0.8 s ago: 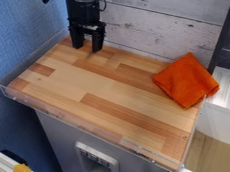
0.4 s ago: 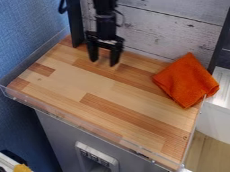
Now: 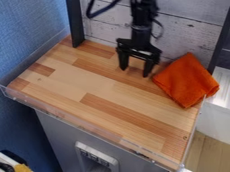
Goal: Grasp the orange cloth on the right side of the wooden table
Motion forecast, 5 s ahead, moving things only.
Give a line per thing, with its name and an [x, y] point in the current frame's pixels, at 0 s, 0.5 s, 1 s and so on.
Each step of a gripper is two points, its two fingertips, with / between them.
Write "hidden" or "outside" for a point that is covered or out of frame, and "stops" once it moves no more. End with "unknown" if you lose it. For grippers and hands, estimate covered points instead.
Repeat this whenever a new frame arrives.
orange cloth: [186, 81] [187, 82] [189, 83] [190, 84] [191, 84] stops
black robot gripper: [124, 70]/[145, 77] [138, 76]/[161, 83] [153, 83]/[178, 90] [165, 87]/[191, 95] [168, 86]/[193, 94] [169, 86]/[194, 93] [170, 82]/[195, 89] [170, 84]/[195, 92] stops

